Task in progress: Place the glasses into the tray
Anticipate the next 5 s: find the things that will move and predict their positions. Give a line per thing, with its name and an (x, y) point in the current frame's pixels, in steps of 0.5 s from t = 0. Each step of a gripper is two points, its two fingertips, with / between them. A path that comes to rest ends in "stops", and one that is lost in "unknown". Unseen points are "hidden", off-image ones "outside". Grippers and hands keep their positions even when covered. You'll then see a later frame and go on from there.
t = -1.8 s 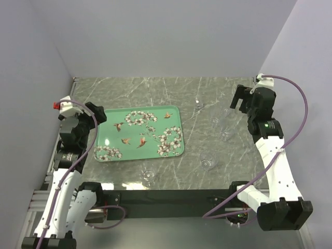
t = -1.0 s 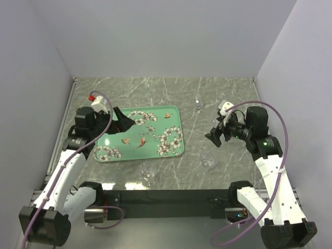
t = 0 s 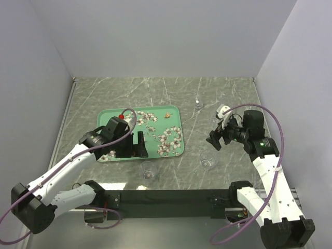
clear glass tumbler: (149, 173) (149, 173) (149, 174) (152, 163) (149, 133) (138, 116) (136, 114) stops
robot's left gripper: (131, 156)/(147, 155) (127, 167)/(145, 164) (135, 173)/(140, 173) (143, 167)/(143, 167) (139, 129)/(139, 129) (129, 114)/(129, 114) (128, 114)/(128, 114) (123, 113)/(136, 111) (115, 104)/(132, 100) (103, 110)/(121, 105) (103, 113)/(121, 107)
robot's right gripper: (207, 138)/(218, 124) (208, 140)/(219, 127) (208, 140)/(220, 126) (209, 139)/(221, 126) (208, 141)/(219, 127) (207, 142)/(218, 129) (207, 142)/(218, 129) (207, 141)/(218, 129) (214, 124)/(229, 118) (230, 124)/(242, 128) (230, 129)/(236, 132)

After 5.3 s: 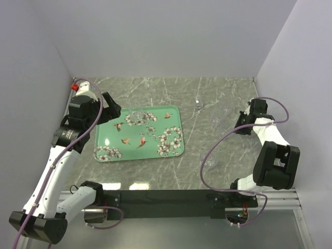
clear glass tumbler: (227, 133) (227, 128) (209, 125) (182, 116) (172, 110) stops
robot's left gripper: (102, 113)/(120, 107) (102, 112)/(120, 106) (103, 114)/(120, 108) (101, 116)/(118, 110) (100, 121)/(116, 113) (100, 123)/(115, 114) (105, 123)/(120, 115) (123, 118)/(137, 114) (160, 129)/(172, 131) (182, 148)/(196, 156) (193, 150)/(207, 156)
robot's right gripper: (234, 132)/(234, 132) (236, 125)/(236, 125) (211, 117)/(211, 117) (187, 109)/(187, 109) (179, 103)/(179, 103) (177, 106)/(178, 105) (171, 105)/(180, 99) (180, 100)/(188, 91) (207, 119)/(216, 110) (221, 132)/(232, 126) (222, 136)/(235, 131)

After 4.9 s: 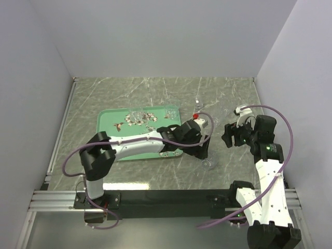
clear glass tumbler: (208, 160) (208, 160) (205, 157) (186, 141) (166, 127) (159, 118) (156, 114) stops
robot's left gripper: (192, 150)/(207, 156) (197, 154)/(202, 156) (195, 155)/(196, 155) (180, 137)/(180, 137) (154, 126)/(155, 126) (149, 118)/(149, 118) (149, 109)/(149, 109) (146, 108)/(147, 108) (145, 108)/(151, 108) (143, 102)/(155, 101) (131, 100)/(147, 99)
robot's right gripper: (222, 136)/(235, 131) (222, 136)/(234, 131) (221, 136)/(233, 131) (220, 135)/(232, 130) (218, 134)/(230, 129) (218, 134)/(229, 129) (218, 131)/(229, 126) (218, 128)/(229, 123) (218, 127)/(229, 122) (219, 123)/(230, 118) (219, 114)/(231, 112)

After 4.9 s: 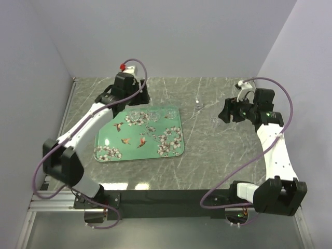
clear glass tumbler: (216, 120) (216, 120) (216, 120) (216, 120) (207, 126) (191, 131) (181, 129) (177, 125) (174, 122) stops
robot's left gripper: (135, 99)/(149, 98) (111, 113)/(129, 109) (105, 131)/(120, 125) (106, 134)/(121, 127) (109, 136)/(122, 129) (110, 137)/(124, 130) stops
robot's right gripper: (219, 116)/(230, 113) (220, 111)/(230, 113) (222, 116)/(226, 118) (224, 118)/(224, 118) (217, 120)/(217, 120) (198, 124)/(198, 124) (190, 123)/(190, 123) (181, 118)/(181, 118) (180, 118)/(181, 118) (178, 117)/(181, 117) (178, 114)/(183, 111)

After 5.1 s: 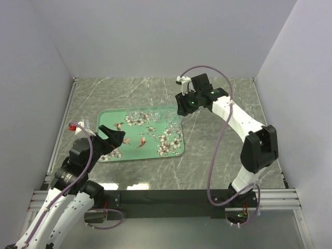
small clear glass: hidden hidden (199, 104) (199, 104) (199, 104) (200, 104) (205, 110) (209, 114) (212, 117) stops
robot's right gripper: (178, 113)/(184, 110) (192, 110)/(198, 107) (200, 99)/(208, 97) (199, 88)/(208, 87) (195, 83)/(205, 81) (195, 94)/(205, 91) (198, 106)/(207, 103) (202, 110)/(211, 107) (206, 116)/(213, 113) (209, 116)/(214, 113) (212, 116)/(214, 114)

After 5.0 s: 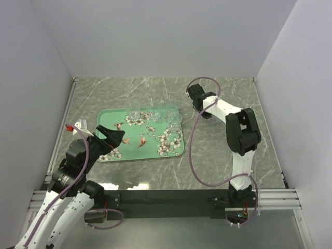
small clear glass: (213, 119) (212, 118) (209, 119) (190, 137) (176, 145) (174, 144) stops
robot's right gripper: (212, 116)/(214, 114) (213, 111)/(214, 111) (210, 112)/(210, 112) (194, 131)/(194, 131) (175, 138)/(175, 138) (173, 139)/(174, 137) (177, 135)/(180, 128) (204, 115)/(208, 110) (219, 111)/(226, 108) (221, 107)/(227, 105) (227, 103)/(232, 102)

